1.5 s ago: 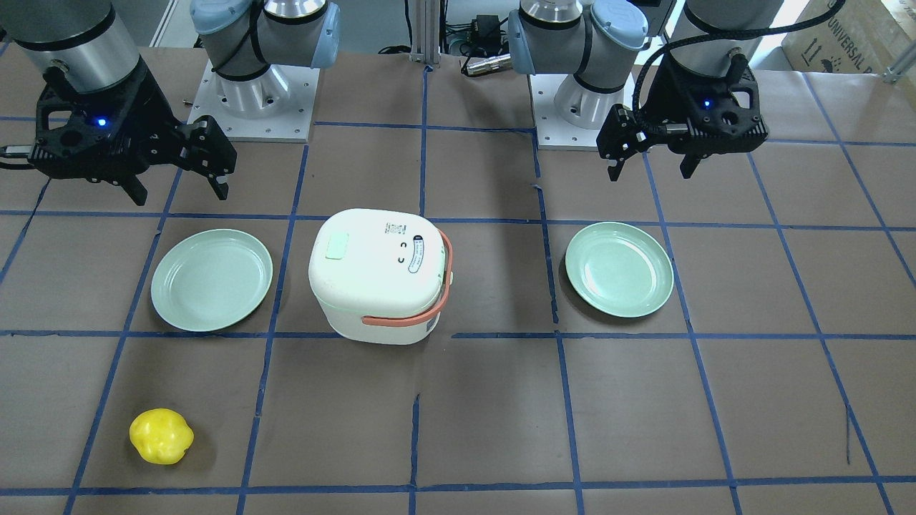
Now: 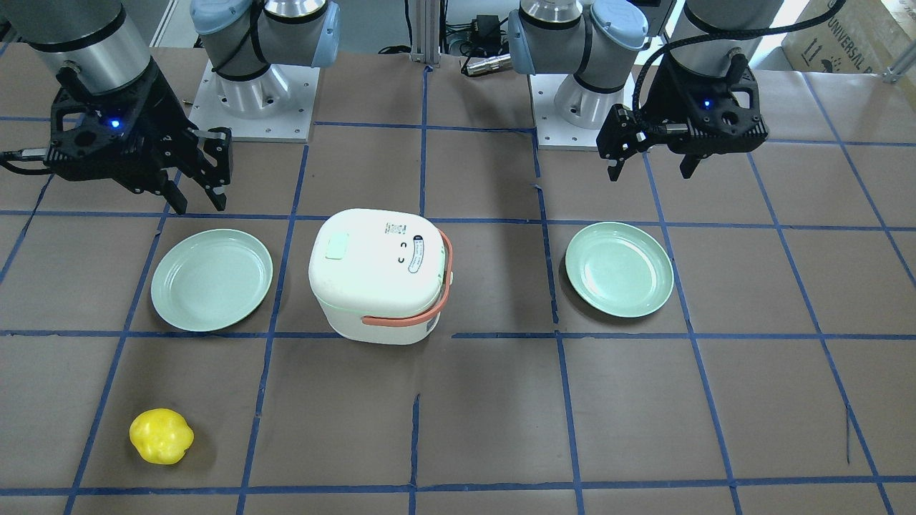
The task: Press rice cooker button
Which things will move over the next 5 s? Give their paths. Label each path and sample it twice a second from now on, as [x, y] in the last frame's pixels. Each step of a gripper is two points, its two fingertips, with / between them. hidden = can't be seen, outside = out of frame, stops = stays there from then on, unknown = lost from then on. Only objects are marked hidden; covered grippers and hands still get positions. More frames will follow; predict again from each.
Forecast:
robot's right gripper: [226, 204]/[175, 208] [263, 212]/[262, 212] [297, 211]/[296, 211] [309, 215]/[308, 215] [318, 229]/[318, 229] [326, 238]/[325, 239] [329, 244]/[329, 244] [331, 247]/[331, 247] [335, 248]/[335, 248] [339, 250]/[339, 251] [340, 253]/[340, 253]

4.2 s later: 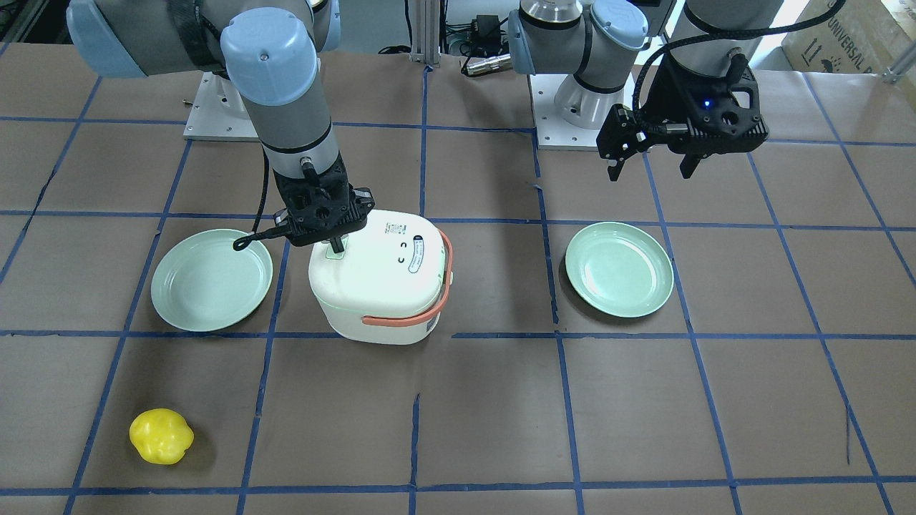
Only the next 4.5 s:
robot's right gripper: [337, 249]/[337, 249] [339, 252]/[339, 252] [339, 252]/[339, 252] [334, 231]/[323, 234] [296, 215]/[234, 226] [246, 221]/[171, 226] [240, 210]/[164, 215] [236, 214]/[159, 219] [240, 211]/[164, 216] [244, 207]/[169, 213]

